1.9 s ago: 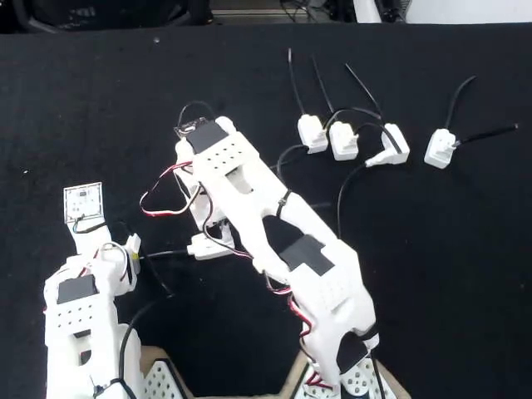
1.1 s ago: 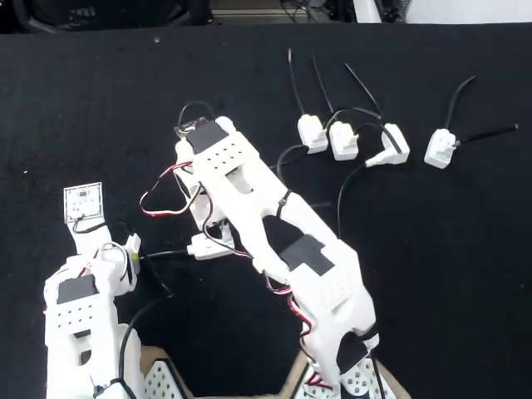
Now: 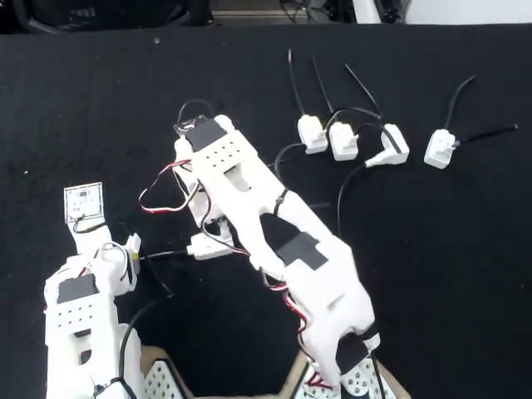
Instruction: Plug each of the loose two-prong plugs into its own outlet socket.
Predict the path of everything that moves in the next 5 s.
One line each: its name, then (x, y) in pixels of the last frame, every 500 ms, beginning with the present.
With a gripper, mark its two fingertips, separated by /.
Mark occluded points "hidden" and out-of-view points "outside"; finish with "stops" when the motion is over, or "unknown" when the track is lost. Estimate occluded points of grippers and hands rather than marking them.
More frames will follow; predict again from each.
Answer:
white outlet socket with black cord: (211, 246) (213, 249) (214, 253) (216, 253) (219, 254) hidden hidden (285, 146) stops
white two-prong plug with black cord: (219, 234) (220, 239) (221, 244) (222, 245) (224, 248) hidden hidden (288, 144) stops
left gripper: (136, 256)/(135, 237) (136, 257)/(135, 238) (132, 257)/(130, 238) (107, 258)/(101, 239) (77, 256)/(67, 241) (72, 256)/(60, 241) stops
right gripper: (212, 238)/(226, 232) (214, 242)/(228, 235) (215, 249)/(228, 241) (217, 250)/(228, 240) (225, 259)/(226, 246) (231, 263)/(229, 249) (232, 256)/(231, 243) (281, 147)/(295, 144) (277, 144)/(292, 141) (288, 131)/(306, 130) (298, 118)/(320, 118)

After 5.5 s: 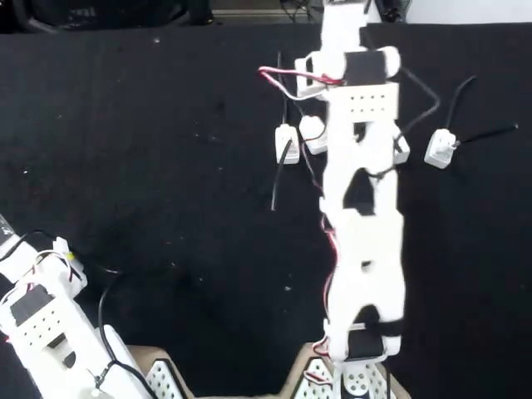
left gripper: (72, 256)/(60, 241) (76, 263)/(64, 250) (81, 269)/(68, 259) (91, 280)/(79, 271) (112, 288)/(97, 283) (116, 293)/(101, 288) stops
right gripper: (309, 105)/(334, 106) (331, 169)/(354, 170) (353, 233)/(374, 234) (345, 276)/(360, 276) (338, 293)/(352, 293) stops

